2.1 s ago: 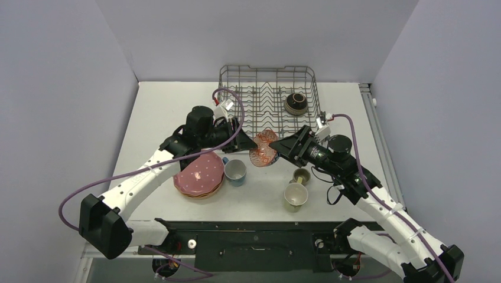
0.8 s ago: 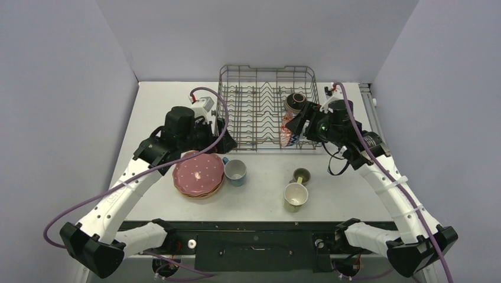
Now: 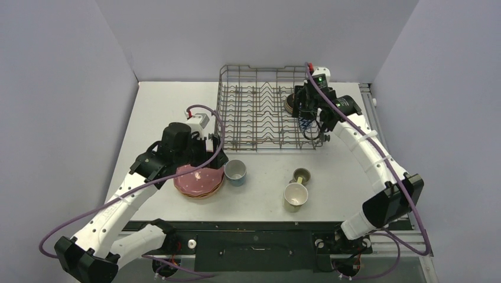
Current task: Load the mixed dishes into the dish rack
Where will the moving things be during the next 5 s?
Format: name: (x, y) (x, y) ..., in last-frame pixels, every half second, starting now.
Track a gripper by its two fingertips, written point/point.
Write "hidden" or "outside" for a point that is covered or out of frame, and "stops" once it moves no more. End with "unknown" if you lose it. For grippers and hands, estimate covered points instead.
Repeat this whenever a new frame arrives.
blue and orange patterned bowl: (305, 120) (301, 117) (300, 119) (298, 120) (298, 123) (298, 125) (298, 126) (298, 127) (300, 127) stops
left gripper: (228, 159)/(218, 168) (225, 168)/(213, 178) (226, 172)/(213, 182) (223, 174)/(210, 185) stops
right gripper: (297, 116)/(301, 117) (290, 112)/(295, 113) (286, 115)/(291, 116) (283, 117)/(288, 119) (284, 122)/(289, 123) (285, 123)/(290, 123) (283, 125)/(292, 125) (280, 127)/(294, 125) (279, 123)/(295, 121) (282, 119)/(300, 119) (275, 128)/(293, 128)

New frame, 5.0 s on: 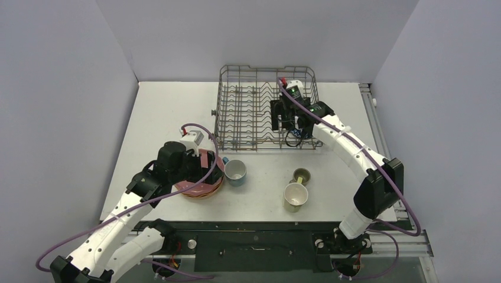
blue mug with yellow flower: (235, 172) (235, 172) (235, 172) (235, 172) (234, 171) (236, 170) (245, 169) (249, 159) (251, 149) (249, 137) (246, 129)
left gripper: (222, 172)/(210, 184) (222, 172)/(210, 184) (221, 172)/(209, 184) (220, 172)/(209, 184) (220, 172)/(209, 184) (220, 172)/(209, 184) (220, 172)/(209, 183) (224, 169)/(211, 179) (230, 159)/(214, 171) (230, 148)/(213, 161) (227, 141)/(220, 151)
right gripper: (275, 129)/(293, 129) (255, 147)/(271, 144) (245, 157)/(259, 153) (236, 166)/(248, 162) (238, 166)/(245, 163) (243, 166)/(247, 164) (253, 166)/(257, 164) (258, 158)/(262, 158) (261, 148)/(265, 152) (261, 137)/(264, 142) (260, 131)/(262, 136)

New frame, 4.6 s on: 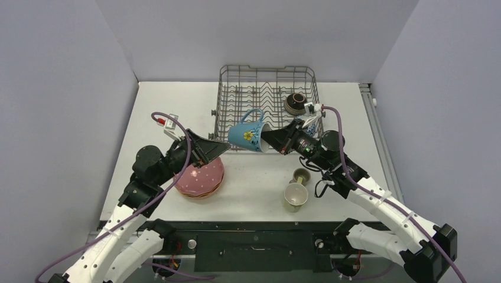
blue mug with yellow flower: (249, 134) (244, 127) (234, 129) (225, 134) (221, 137) (218, 141) (217, 141) (219, 142) (224, 140) (231, 132) (239, 118)
left gripper: (230, 145)/(213, 159) (226, 139)/(222, 148) (220, 139)/(219, 146) (216, 143)/(212, 147) (217, 143)/(208, 145) (218, 145)/(207, 142) (219, 145)/(207, 142) (221, 145)/(209, 143) (226, 142)/(214, 141) (235, 133)/(223, 133) (243, 118)/(232, 117)
right gripper: (261, 134)/(264, 139) (259, 130)/(261, 135) (250, 131)/(253, 137) (242, 135)/(244, 141) (238, 138)/(240, 143) (235, 140)/(237, 145) (235, 140)/(237, 145) (236, 138)/(239, 146) (248, 132)/(255, 140) (268, 136)/(276, 145) (284, 145)/(295, 159)

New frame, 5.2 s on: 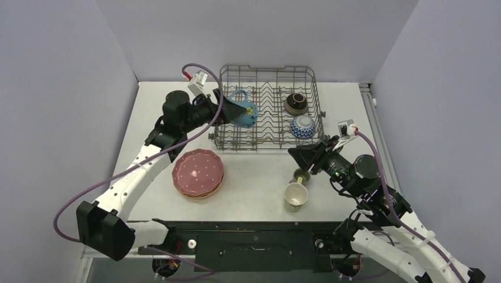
blue mug with yellow flower: (242, 111) (242, 101) (240, 94) (241, 88) (239, 93) (236, 97) stops
left gripper: (247, 110)/(236, 109) (247, 99)/(235, 95) (247, 91)/(233, 90) (248, 85)/(233, 85) (246, 90)/(230, 90) (245, 95)/(228, 95) (243, 99)/(226, 99) (245, 99)/(224, 98) (246, 97)/(222, 97) (245, 90)/(221, 89) (244, 94)/(221, 93)
right gripper: (288, 150)/(301, 166) (293, 155)/(307, 173) (296, 158)/(310, 177) (298, 158)/(311, 177) (296, 158)/(309, 176) (295, 158)/(307, 175) (293, 157)/(306, 175) (289, 158)/(303, 175) (287, 158)/(302, 175) (291, 158)/(304, 176) (295, 161)/(306, 178)

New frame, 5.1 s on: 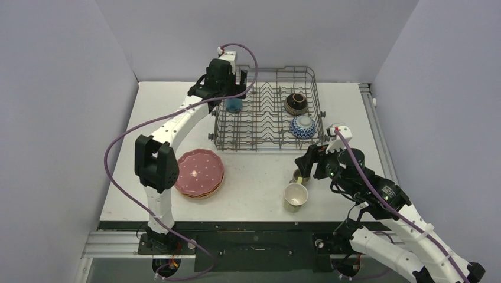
pale yellow mug: (295, 196) (295, 196) (295, 196) (295, 196) (295, 196) (295, 196) (294, 197) (293, 198) (291, 194) (288, 186) (282, 172)
left gripper: (244, 95)/(221, 94) (248, 106)/(226, 104) (246, 142)/(226, 138) (239, 160)/(221, 158) (234, 170)/(217, 169) (235, 170)/(217, 170) (234, 170)/(216, 170) (234, 170)/(216, 170) (236, 169)/(219, 171) (242, 167)/(226, 174) (246, 161)/(230, 170)
right gripper: (295, 161)/(306, 178) (301, 166)/(306, 181) (304, 170)/(303, 184) (303, 177)/(300, 189) (298, 195)/(308, 193) (297, 199)/(308, 199) (298, 199)/(305, 199) (298, 199)/(304, 199) (298, 196)/(303, 197) (296, 188)/(301, 191) (292, 174)/(297, 178)

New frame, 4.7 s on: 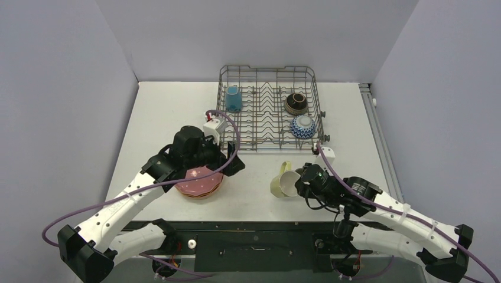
pale yellow mug: (287, 183) (280, 164) (271, 152) (268, 139) (264, 132) (253, 132) (242, 134) (235, 136) stops
left gripper: (244, 166)/(229, 175) (247, 158)/(230, 167) (246, 149)/(231, 157) (242, 141)/(233, 148) (237, 136)/(235, 142) (233, 134)/(232, 142) (232, 134)/(226, 144) stops
right gripper: (295, 185)/(300, 188) (290, 167)/(294, 171) (281, 155)/(285, 159) (280, 143)/(283, 148) (278, 137)/(280, 142) (267, 137)/(269, 142) (256, 138)/(259, 144) (250, 139)/(252, 144) (245, 139)/(247, 144) (245, 137)/(248, 144) (251, 135)/(256, 143)

